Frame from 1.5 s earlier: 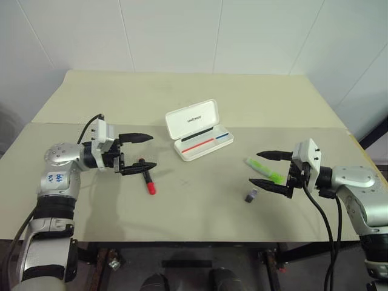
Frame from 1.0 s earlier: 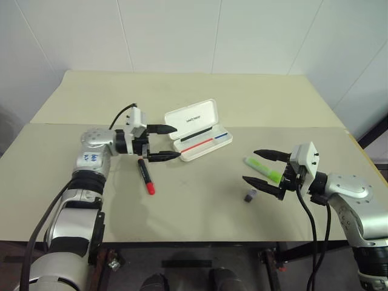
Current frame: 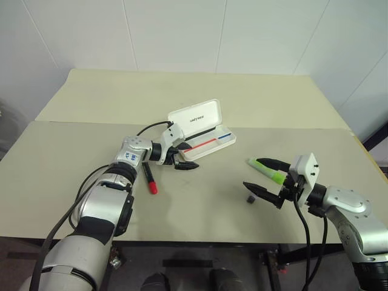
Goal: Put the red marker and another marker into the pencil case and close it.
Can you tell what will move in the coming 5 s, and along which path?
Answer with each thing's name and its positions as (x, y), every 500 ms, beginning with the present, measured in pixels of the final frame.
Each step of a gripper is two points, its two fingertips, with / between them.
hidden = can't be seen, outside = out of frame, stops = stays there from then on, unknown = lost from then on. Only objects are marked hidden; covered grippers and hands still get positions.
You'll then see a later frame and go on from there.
white pencil case: (201, 131) (201, 131) (201, 131) (207, 130) (193, 136) (197, 148) (200, 158) (203, 168) stops
left gripper: (192, 147)/(199, 165) (195, 150)/(200, 168) (197, 153)/(202, 171) (196, 156)/(198, 160) (173, 158)/(174, 163) (176, 169)/(175, 179) (180, 177)/(177, 193) (184, 186)/(179, 207) (184, 166)/(183, 196) (151, 155)/(171, 172) (144, 159)/(162, 162)
right gripper: (256, 159)/(243, 182) (256, 158)/(243, 181) (257, 156)/(244, 179) (256, 153)/(243, 176) (261, 153)/(249, 177) (262, 156)/(251, 181) (261, 160)/(252, 186) (261, 164)/(253, 191) (261, 162)/(255, 189) (258, 158)/(256, 184) (255, 156)/(253, 182)

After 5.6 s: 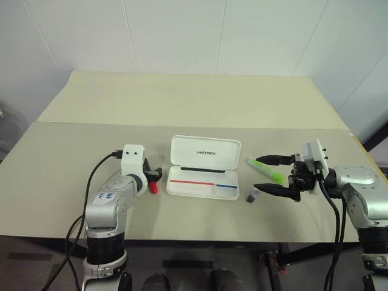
red and black marker: (149, 176) (139, 178) (157, 174) (181, 168) (201, 165) (206, 171) (204, 175) (202, 174) (200, 174) (199, 174) (197, 175)
green highlighter: (266, 170) (263, 170) (265, 171) (267, 171) (269, 171) (269, 171) (268, 170) (265, 169) (262, 169) (260, 165) (259, 147)
left gripper: (145, 161)/(159, 169) (136, 167)/(142, 167) (159, 164)/(164, 167) (188, 162)/(191, 168) (213, 161)/(215, 170) (220, 163)/(220, 179) (215, 158)/(215, 184) (192, 154)/(192, 183) (166, 152)/(165, 183) (159, 148)/(158, 181) (149, 148)/(148, 181)
right gripper: (256, 159)/(253, 185) (257, 158)/(254, 184) (260, 159)/(256, 185) (263, 160)/(258, 186) (267, 161)/(261, 187) (270, 161)/(262, 187) (270, 158)/(260, 182) (267, 156)/(255, 176) (262, 160)/(251, 174) (259, 159)/(251, 168) (257, 141)/(250, 151)

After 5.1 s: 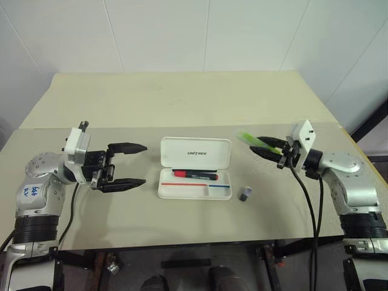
green highlighter: (258, 144) (205, 165) (185, 183) (183, 187) (186, 190) stops
left gripper: (147, 149)/(146, 181) (146, 151)/(145, 184) (144, 157)/(143, 189) (144, 155)/(144, 188) (146, 154)/(146, 186) (153, 155)/(152, 187) (160, 152)/(158, 183) (167, 150)/(165, 179) stops
right gripper: (257, 138)/(250, 147) (202, 159)/(200, 172) (182, 176)/(182, 190) (180, 178)/(178, 195) (196, 170)/(191, 195) (232, 160)/(220, 183) (244, 171)/(229, 186) (256, 181)/(238, 190) (256, 184)/(238, 192) (257, 187)/(238, 195) (256, 190)/(239, 198)

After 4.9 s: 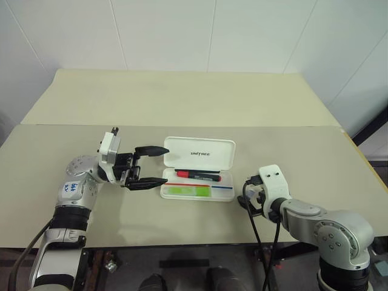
white pencil case: (198, 169) (201, 169) (206, 169) stops
small black and purple eraser: (249, 196) (250, 195) (263, 190) (244, 176) (222, 187) (223, 187) (222, 189) (226, 189) stops
left gripper: (169, 151)/(168, 180) (169, 151)/(168, 180) (168, 150)/(167, 180) (173, 149)/(171, 179) (173, 150)/(172, 180) (174, 150)/(172, 180) (173, 149)/(172, 180) (173, 131)/(173, 161) (175, 126)/(175, 138) (172, 126)/(172, 129) (178, 138)/(178, 141)
right gripper: (257, 189)/(238, 198) (253, 193)/(246, 198) (266, 187)/(258, 193) (247, 173)/(241, 179) (222, 183)/(218, 192) (224, 182)/(221, 191) (223, 172)/(218, 199) (239, 141)/(231, 169) (251, 140)/(240, 166) (262, 140)/(249, 166) (266, 144)/(253, 169)

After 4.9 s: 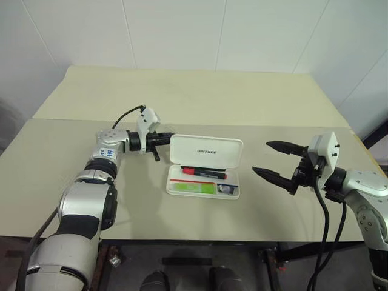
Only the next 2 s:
white pencil case: (204, 167) (205, 176) (205, 180) stops
left gripper: (177, 135)/(177, 138) (184, 151)/(184, 154) (193, 165)/(193, 167) (196, 178)/(195, 181) (199, 179)/(197, 182)
right gripper: (266, 143)/(252, 168) (265, 149)/(254, 176) (272, 152)/(267, 180) (272, 147)/(266, 174) (269, 147)/(263, 174)

